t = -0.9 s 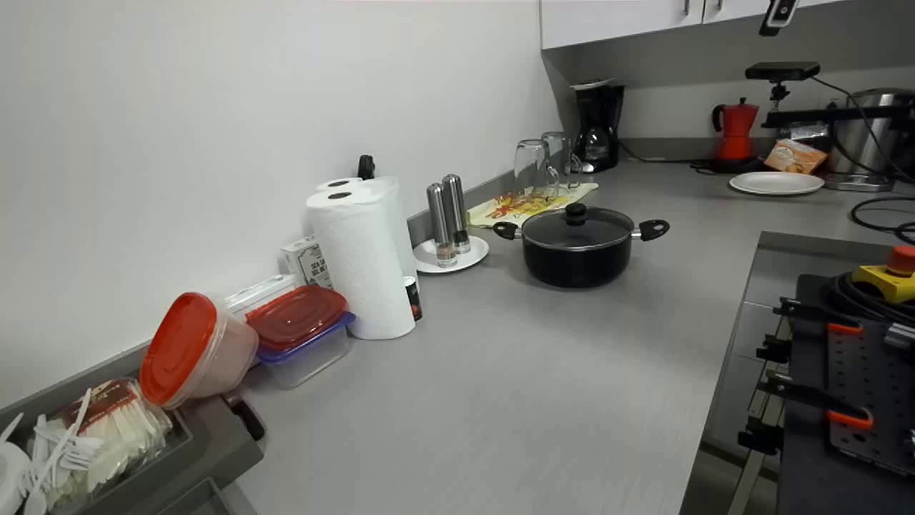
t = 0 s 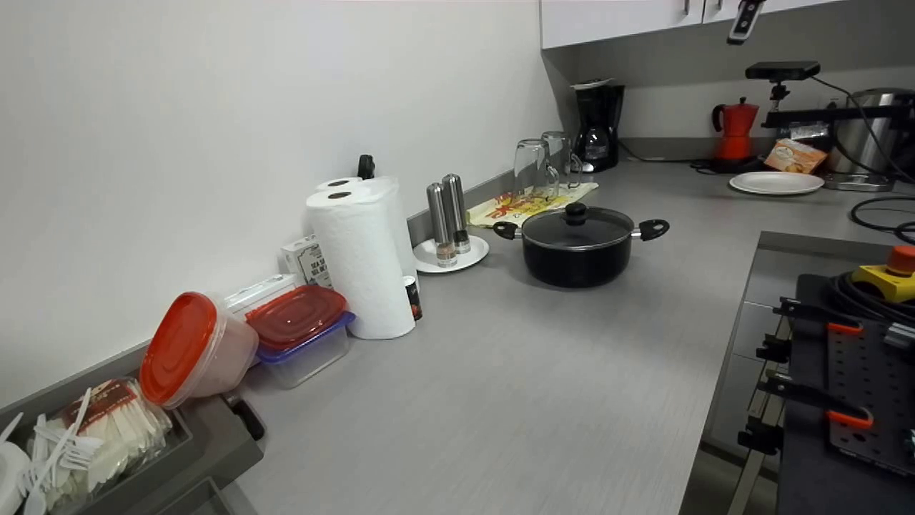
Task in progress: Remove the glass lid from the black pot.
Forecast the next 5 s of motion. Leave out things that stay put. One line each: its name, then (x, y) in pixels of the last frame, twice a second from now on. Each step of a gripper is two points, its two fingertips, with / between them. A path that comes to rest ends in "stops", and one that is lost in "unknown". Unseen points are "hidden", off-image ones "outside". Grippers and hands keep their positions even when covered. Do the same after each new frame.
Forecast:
gripper: (735, 43)/(737, 40) (649, 80)/(641, 85) (603, 109)/(589, 119) (595, 137)/(580, 148) (599, 153)/(584, 164) (591, 164)/(577, 174) (587, 183)/(574, 194) (587, 200)/(574, 213) (581, 201)/(569, 214) (584, 204)/(572, 218) (582, 209)/(575, 218)

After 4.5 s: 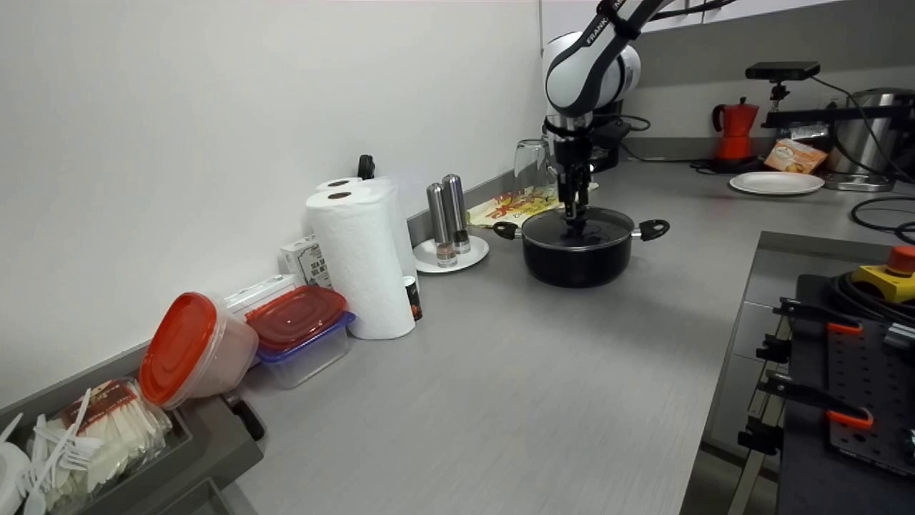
glass lid with black knob: (578, 226) (576, 225) (575, 225) (564, 217) (545, 205) (518, 215) (500, 264) (504, 332) (501, 359) (495, 375) (489, 389)
gripper: (584, 204)/(573, 219) (581, 209)/(575, 217) (581, 209)/(574, 217) (573, 205)/(567, 212) (553, 186)/(547, 193) (523, 190)/(519, 198) (499, 237)/(501, 247) (499, 301)/(507, 316) (498, 349)/(506, 368) (489, 361)/(496, 380) (486, 356)/(491, 375)

